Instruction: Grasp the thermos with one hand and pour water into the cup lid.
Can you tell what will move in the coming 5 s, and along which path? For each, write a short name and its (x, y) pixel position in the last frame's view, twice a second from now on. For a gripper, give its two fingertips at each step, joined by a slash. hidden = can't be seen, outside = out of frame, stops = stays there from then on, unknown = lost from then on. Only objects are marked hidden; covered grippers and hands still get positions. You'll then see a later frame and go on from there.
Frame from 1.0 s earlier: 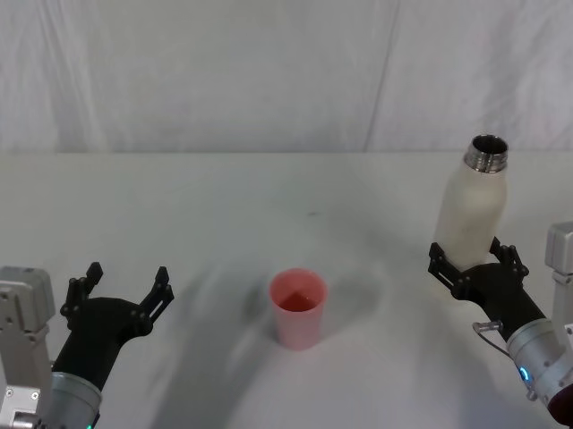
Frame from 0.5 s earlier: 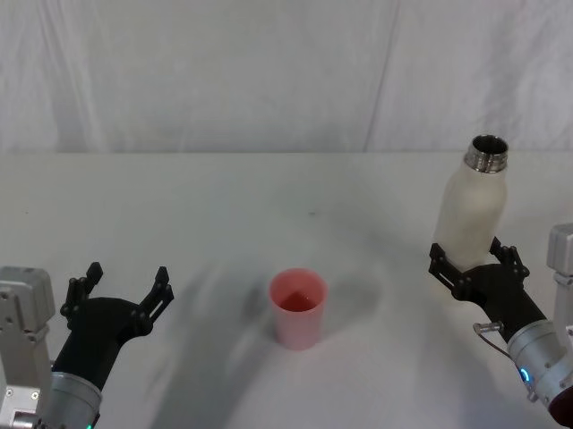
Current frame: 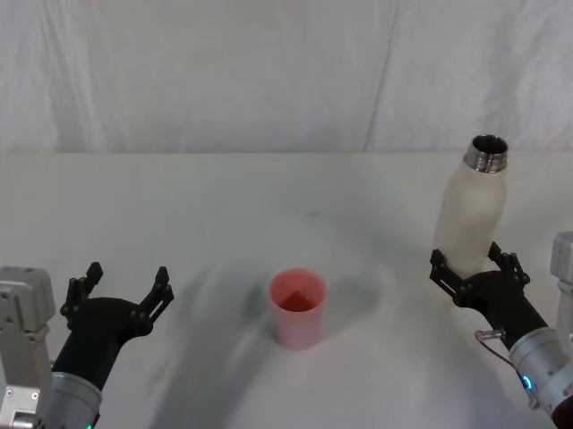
robot's right gripper: (435, 250)/(486, 244) (436, 260)/(487, 254) (442, 271)/(493, 264) (450, 280)/(503, 271) (454, 277)/(510, 266) (458, 270)/(515, 259) (453, 269)/(511, 258) (447, 275)/(504, 264) (434, 268)/(491, 250) (413, 277)/(468, 257) (418, 279)/(473, 262)

